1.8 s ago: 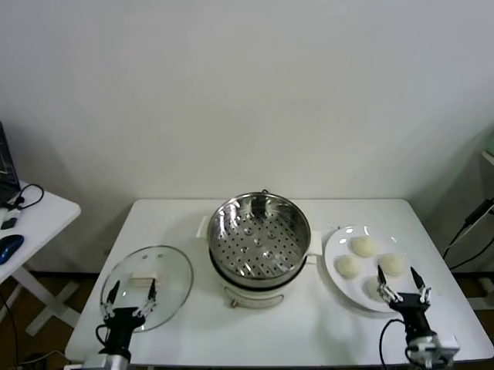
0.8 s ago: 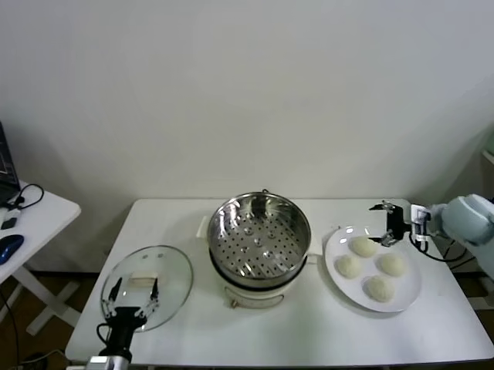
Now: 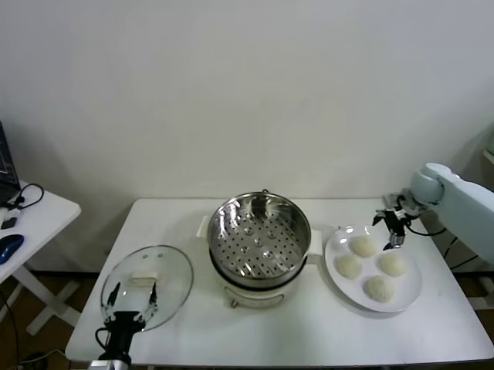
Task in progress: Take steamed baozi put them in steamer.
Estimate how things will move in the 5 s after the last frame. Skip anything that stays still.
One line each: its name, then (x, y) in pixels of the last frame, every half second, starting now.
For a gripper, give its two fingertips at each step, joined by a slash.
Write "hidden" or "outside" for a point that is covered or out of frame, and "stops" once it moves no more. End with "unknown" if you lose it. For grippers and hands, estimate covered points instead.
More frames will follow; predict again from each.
white baozi: (364, 247) (364, 247) (361, 231) (358, 215) (347, 203) (308, 208) (268, 213) (263, 219) (259, 220) stops
robot's right gripper: (369, 229)/(378, 254) (363, 234)/(371, 258) (360, 236)/(366, 256) (360, 219)/(368, 238) (319, 177)/(334, 196) (265, 195)/(287, 207) (257, 214)/(279, 221) (249, 218)/(270, 224) (249, 214)/(275, 223) (289, 189)/(314, 208) (354, 213)/(367, 240)

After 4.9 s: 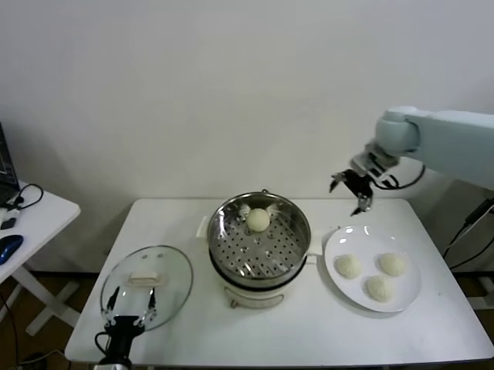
white baozi: (348, 266) (348, 266) (348, 266) (348, 266) (348, 266) (356, 234) (310, 193) (255, 218) (241, 230) (235, 236) (235, 236)
robot's left gripper: (117, 290)/(151, 290) (116, 293)/(150, 293) (116, 297)/(149, 297) (116, 297)/(150, 298) (117, 297)/(151, 298) (119, 296)/(153, 297) (120, 297)/(154, 300) stops
robot's right gripper: (346, 205)/(362, 231) (357, 239)/(366, 267) (348, 253)/(355, 280) (345, 256)/(351, 281) (349, 255)/(354, 276) (348, 210)/(354, 232) (286, 187)/(292, 211) (248, 217)/(254, 239) (234, 223)/(239, 244) (230, 228)/(235, 250) (254, 210)/(262, 237)

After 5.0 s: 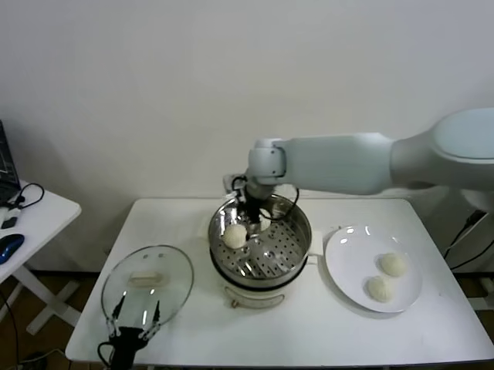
white baozi: (379, 288) (379, 288) (379, 288) (379, 288) (379, 288) (379, 288) (351, 264) (323, 240) (296, 217) (281, 232) (267, 248)
robot's right gripper: (254, 210)/(262, 237) (342, 213)/(354, 242) (377, 253)/(390, 283) (377, 266)/(388, 295) (375, 273)/(385, 302) (373, 277)/(381, 301) (369, 270)/(377, 290) (345, 215)/(358, 234) (284, 214)/(304, 229) (255, 251)/(276, 260) (245, 266)/(265, 274)

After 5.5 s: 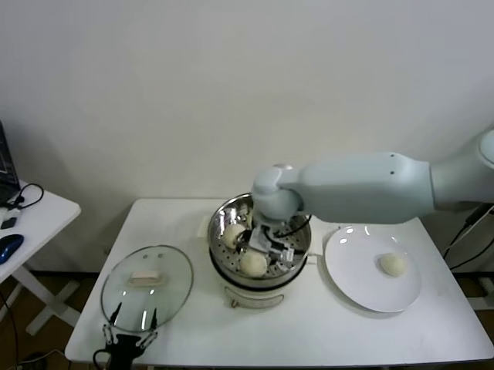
white baozi: (392, 264) (392, 264) (392, 264) (392, 264) (392, 264) (392, 264) (392, 263) (383, 245) (351, 220) (301, 218) (285, 232)
robot's right gripper: (241, 255)/(271, 268) (300, 220)/(328, 242) (378, 230)/(399, 257) (401, 244)/(418, 271) (398, 249)/(411, 276) (392, 252)/(402, 279) (387, 254)/(395, 276) (382, 244)/(388, 262) (346, 199)/(353, 219) (294, 207)/(300, 229) (283, 229)/(288, 249)

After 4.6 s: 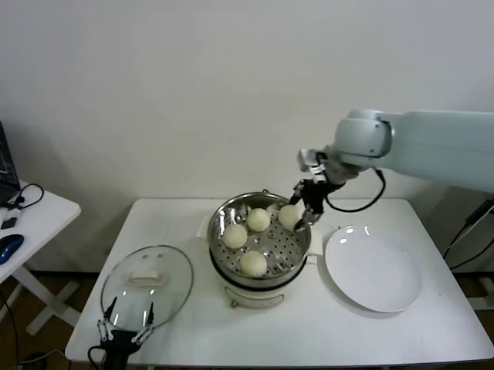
white baozi: (291, 217) (284, 235) (282, 239) stops
robot's left gripper: (114, 300)/(149, 304) (113, 300)/(148, 305) (112, 299)/(147, 303) (110, 298)/(145, 302) (107, 294)/(143, 297) (109, 283)/(144, 287) (96, 279)/(131, 284) (113, 281)/(136, 292) (130, 279)/(143, 293) (135, 271)/(145, 285) (137, 262)/(146, 276)
robot's right gripper: (290, 212)/(295, 234) (283, 230)/(288, 250) (280, 233)/(284, 253) (276, 223)/(281, 251) (274, 185)/(271, 215) (290, 154)/(271, 180) (346, 163)/(316, 178) (389, 217)/(357, 222) (393, 250)/(362, 253) (381, 282)/(351, 285) (371, 299)/(341, 303)

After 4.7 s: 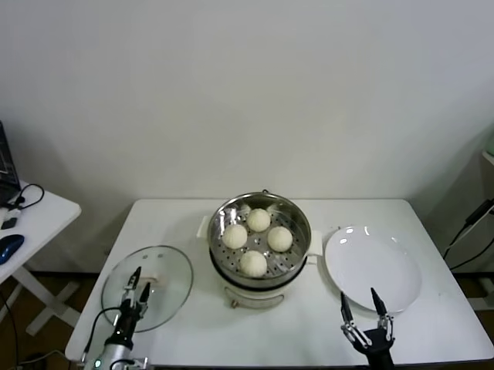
glass lid with white handle: (147, 288) (147, 288) (143, 286) (135, 280) (130, 255) (147, 231) (198, 216) (243, 214) (260, 224) (261, 230) (260, 234)
robot's left gripper: (137, 269)/(147, 284) (138, 257)/(146, 272) (140, 259)/(144, 266) (133, 258)/(134, 260) (116, 228)/(117, 230) (137, 202)/(138, 205) (190, 186)/(191, 189) (241, 183)/(242, 185) (260, 193)/(260, 195) (261, 205)/(261, 207) (260, 207)/(260, 209)
robot's right gripper: (376, 290)/(347, 293) (370, 303)/(341, 306) (366, 308)/(336, 312) (365, 314)/(335, 319) (362, 321)/(332, 327) (359, 324)/(329, 329) (359, 328)/(328, 332) (356, 328)/(326, 332) stops

